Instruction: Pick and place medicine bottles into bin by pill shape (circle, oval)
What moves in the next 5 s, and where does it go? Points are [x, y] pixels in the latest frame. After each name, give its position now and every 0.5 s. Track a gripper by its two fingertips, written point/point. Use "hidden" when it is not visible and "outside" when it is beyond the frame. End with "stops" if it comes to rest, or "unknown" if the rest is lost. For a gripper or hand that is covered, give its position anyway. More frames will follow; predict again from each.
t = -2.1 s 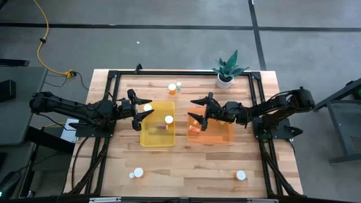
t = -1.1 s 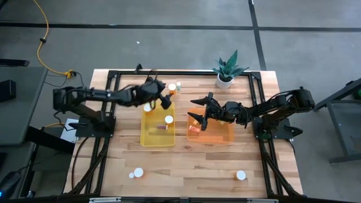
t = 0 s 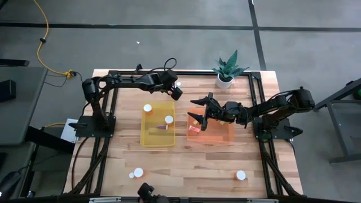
large amber pill bottle with white cap: hidden hidden hidden [168, 87] [158, 88] [158, 93] [160, 110] [151, 120] stops
robot's left gripper: [170, 83]/[177, 90] [169, 84]/[177, 91] [170, 85]/[175, 89] [163, 82]/[168, 87] [154, 82]/[158, 87] [154, 88]/[157, 93] [158, 106]/[160, 112] [151, 116]/[153, 123] [151, 116]/[154, 122] [152, 114]/[156, 123] [158, 105]/[161, 116]

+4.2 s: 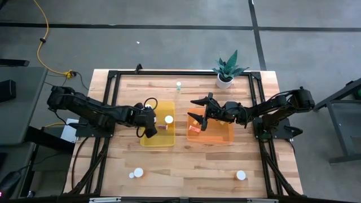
robot's left gripper: [151, 116]/[155, 122] [153, 111]/[157, 121] [158, 106]/[160, 118] [157, 106]/[158, 118] stops
robot's right gripper: [187, 113]/[190, 102] [187, 113]/[190, 102] [187, 113]/[190, 102] [187, 113]/[190, 102] [187, 114]/[190, 103] [197, 119]/[198, 108] [209, 144]/[211, 133] [237, 170]/[245, 162] [237, 176]/[246, 169] [238, 180]/[246, 172] [238, 180]/[245, 172]

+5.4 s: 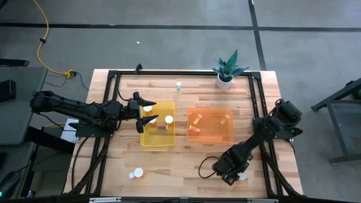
large amber pill bottle with white cap: [241, 175] [202, 152] [178, 138] hidden hidden hidden [168, 133] stops
robot's left gripper: [156, 104]/[158, 115] [156, 104]/[158, 115] [156, 104]/[158, 115] [156, 104]/[158, 115] [156, 104]/[158, 115] [156, 105]/[158, 116] [156, 104]/[158, 115] [156, 103]/[158, 115] [156, 104]/[158, 115] [151, 129]/[151, 141] [144, 162]/[141, 174]
robot's right gripper: [238, 178]/[242, 173] [209, 171]/[211, 164] [174, 135]/[175, 127] [169, 140]/[169, 133] [168, 140]/[169, 129] [183, 137]/[184, 126] [188, 121]/[190, 109] [187, 112]/[190, 101] stops

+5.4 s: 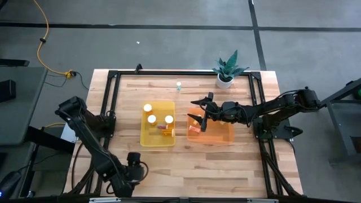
large amber pill bottle with white cap: hidden hidden hidden hidden [152, 134] hidden hidden hidden [148, 127] stops
robot's left gripper: [143, 170]/[140, 183] [141, 168]/[139, 180] [141, 167]/[139, 179] [142, 167]/[140, 175] [151, 132]/[150, 141] [151, 125]/[151, 132] [149, 123]/[149, 131] [154, 117]/[154, 129] [154, 110]/[156, 123] [153, 109]/[155, 121] [153, 107]/[156, 120]

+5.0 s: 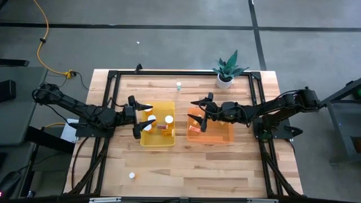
robot's left gripper: [153, 107]/[156, 120] [154, 109]/[156, 121] [150, 133]/[148, 145] [142, 169]/[137, 182] [138, 173]/[132, 185] [136, 169]/[131, 180] [136, 171]/[132, 178] [136, 173]/[134, 177] [136, 172]/[134, 177] [135, 172]/[132, 180] [134, 170]/[131, 178]

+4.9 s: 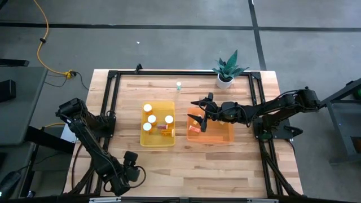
small amber pill bottle with white cap: hidden hidden hidden [157, 143] [183, 125] [195, 127] [195, 129] [195, 132] stops
robot's left gripper: [134, 170]/[131, 178] [133, 171]/[130, 178] [134, 169]/[132, 174] [157, 141]/[156, 146] [181, 121]/[181, 125] [193, 124]/[193, 128] [193, 122]/[193, 130] [174, 106]/[176, 115] [151, 99]/[153, 108] stops
robot's right gripper: [187, 114]/[190, 103] [187, 114]/[190, 103] [187, 114]/[190, 103] [187, 114]/[190, 103] [187, 113]/[190, 102] [187, 113]/[190, 102] [187, 113]/[190, 102] [187, 114]/[190, 103] [187, 113]/[190, 102] [184, 99]/[191, 92] [175, 88]/[183, 83]

